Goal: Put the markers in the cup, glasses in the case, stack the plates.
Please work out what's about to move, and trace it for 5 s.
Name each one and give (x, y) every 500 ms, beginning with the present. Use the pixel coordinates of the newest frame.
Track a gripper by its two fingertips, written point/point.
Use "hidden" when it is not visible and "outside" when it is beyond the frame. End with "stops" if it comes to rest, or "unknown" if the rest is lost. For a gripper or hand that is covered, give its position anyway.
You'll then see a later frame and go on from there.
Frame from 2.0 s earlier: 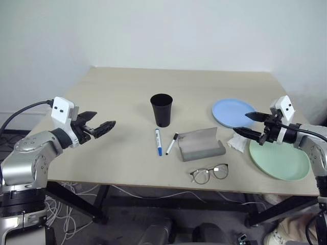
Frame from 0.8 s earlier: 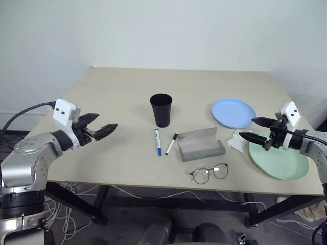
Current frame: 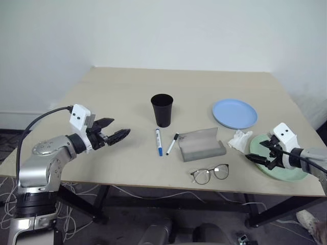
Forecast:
green plate: (279, 157) (278, 156) (270, 143) (271, 143) (271, 144) (271, 141) (271, 134) (264, 111) (248, 99) (232, 100) (226, 105)
blue plate: (235, 113) (235, 113) (235, 113) (235, 113) (235, 113) (232, 113) (227, 111) (227, 111) (226, 111) (225, 111) (223, 111)
crumpled white tissue: (239, 140) (239, 140) (236, 139) (236, 139) (236, 139) (235, 139) (235, 138) (235, 138) (235, 138) (233, 138) (232, 137)
left gripper: (114, 119)/(131, 130) (116, 121)/(132, 132) (114, 122)/(131, 133) (114, 122)/(130, 132) (114, 123)/(130, 133) (113, 123)/(130, 133) (113, 123)/(129, 133) (113, 122)/(129, 131) (112, 121)/(129, 130) (110, 120)/(127, 129) (108, 120)/(126, 129)
right gripper: (259, 143)/(245, 156) (250, 152)/(244, 158) (255, 142)/(249, 149) (256, 137)/(247, 145) (252, 138)/(243, 148) (247, 139)/(242, 147) (249, 134)/(247, 137) (243, 116)/(241, 119) (231, 104)/(229, 107) (221, 103)/(218, 107) (216, 106)/(211, 111)

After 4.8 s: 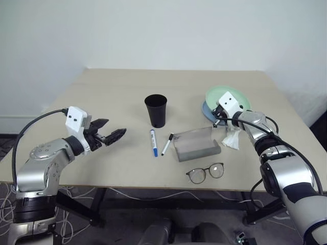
green plate: (228, 103) (223, 109) stops
crumpled white tissue: (232, 137) (231, 137) (231, 137) (231, 137) (231, 137) (231, 138) hidden hidden (224, 112) stops
left gripper: (109, 120)/(127, 129) (106, 119)/(124, 129) (107, 120)/(125, 129) (107, 120)/(125, 129) (107, 121)/(125, 130) (108, 121)/(126, 130) (108, 121)/(126, 130) (108, 121)/(126, 130) (111, 120)/(129, 129) (120, 118)/(136, 128) (140, 120)/(153, 133)
right gripper: (217, 107)/(214, 110) (215, 104)/(205, 112) (223, 110)/(214, 120) (231, 116)/(223, 129) (234, 122)/(228, 136) (232, 127)/(228, 137) (229, 116)/(224, 123) (226, 101)/(221, 105) (233, 94)/(220, 101) (238, 97)/(228, 111) (240, 105)/(232, 123)

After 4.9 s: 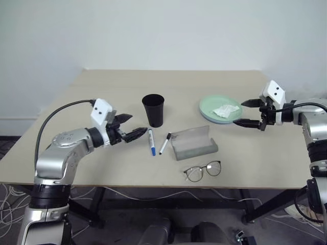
dark-framed glasses: (203, 171) (205, 172) (206, 172) (206, 172) (207, 173) (207, 174) (209, 166) (206, 150) (197, 141) (199, 141) (198, 145)
left gripper: (133, 116)/(148, 128) (169, 135)/(177, 152) (195, 150)/(199, 170) (206, 157)/(209, 176) (209, 168)/(210, 175) (209, 171)/(211, 174) (210, 163)/(212, 166) (205, 146)/(207, 149) (197, 138)/(198, 141) (200, 139)/(201, 141) (199, 137)/(201, 141)
right gripper: (241, 104)/(232, 122) (238, 110)/(231, 127) (238, 115)/(231, 132) (240, 118)/(232, 135) (241, 119)/(232, 136) (241, 119)/(232, 136) (240, 119)/(232, 135) (240, 120)/(231, 136) stops

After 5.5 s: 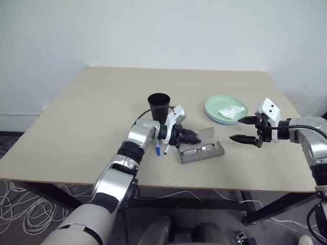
left gripper: (198, 135)/(201, 141) (198, 132)/(200, 135) (195, 134)/(198, 136) (192, 131)/(194, 133) (187, 124)/(189, 126) (187, 135)/(190, 138) (187, 140)/(190, 143) (182, 131)/(185, 137) (170, 127)/(181, 134) (170, 130)/(181, 134) (169, 135)/(181, 137)
right gripper: (238, 120)/(229, 137) (236, 121)/(228, 138) (235, 121)/(227, 138) (235, 121)/(227, 138) (234, 120)/(227, 137) (234, 119)/(226, 137) (232, 119)/(225, 137) (229, 119)/(222, 136) (226, 118)/(220, 136) stops

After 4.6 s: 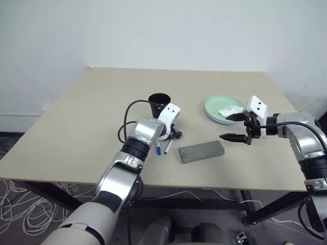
black-capped white marker: (171, 143) (171, 143) (169, 141) (181, 116) (178, 85) (163, 70) (161, 86) (160, 92) hidden hidden hidden
left gripper: (171, 131)/(182, 134) (169, 136)/(180, 138) (170, 135)/(174, 136) (186, 106)/(189, 108) (183, 73)/(186, 75) (163, 57)/(167, 58) (161, 72)/(165, 73) (159, 77)/(163, 78) (159, 79)/(166, 81) (160, 80)/(171, 82) (176, 114)/(186, 122)
right gripper: (225, 118)/(219, 136) (225, 118)/(219, 136) (225, 118)/(218, 136) (225, 118)/(218, 136) (225, 118)/(218, 136) (225, 118)/(218, 136) (225, 117)/(218, 135) (227, 113)/(220, 131) (228, 109)/(221, 127) (230, 105)/(223, 123) (229, 105)/(222, 123)

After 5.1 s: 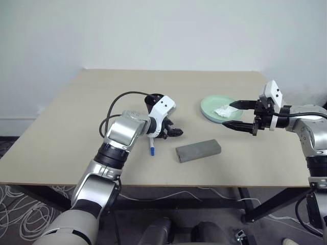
blue-capped white marker: (152, 142) (152, 142) (152, 142) (152, 142) (150, 143) (148, 144) (176, 126) (163, 77) (159, 78) (161, 86) hidden
left gripper: (173, 124)/(183, 132) (150, 128)/(163, 131) (146, 133)/(159, 135) (148, 135)/(158, 137) (150, 136)/(156, 138) (151, 137)/(155, 139) (181, 118)/(184, 121) (164, 68)/(168, 69) (158, 68)/(163, 68) (160, 76)/(164, 76) (156, 78)/(169, 80)

